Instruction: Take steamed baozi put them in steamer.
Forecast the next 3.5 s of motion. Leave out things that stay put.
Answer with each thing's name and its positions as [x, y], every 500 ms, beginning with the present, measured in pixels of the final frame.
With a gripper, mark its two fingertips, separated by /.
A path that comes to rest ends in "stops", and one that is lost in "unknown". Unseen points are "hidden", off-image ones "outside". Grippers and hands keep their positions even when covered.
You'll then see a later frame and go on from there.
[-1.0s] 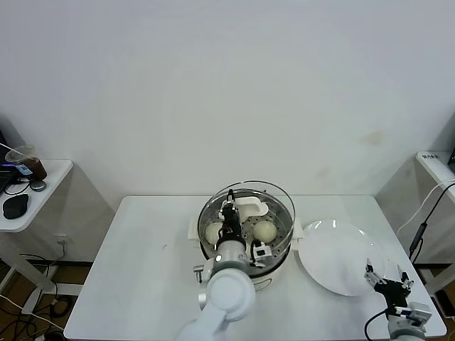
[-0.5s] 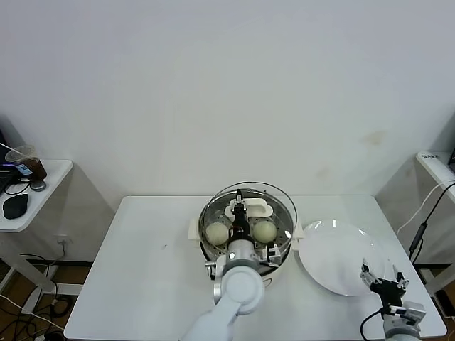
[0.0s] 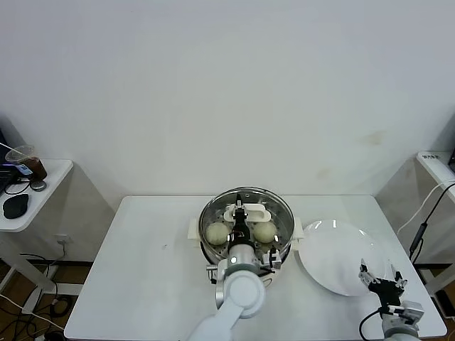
robot's left gripper: [240, 195]/[240, 197] [237, 196]/[237, 199] [238, 199]/[238, 201] [243, 199]/[243, 208] [235, 200]/[238, 222] [178, 190]/[197, 211] [134, 233]/[167, 242] [130, 264]/[162, 268]
robot's right gripper: [395, 265]/[366, 258] [393, 265]/[364, 258] [392, 265]/[363, 258] [391, 264]/[362, 258] [388, 264]/[360, 258] [371, 255]/[342, 253] [351, 259]/[322, 259] [352, 267]/[323, 266]

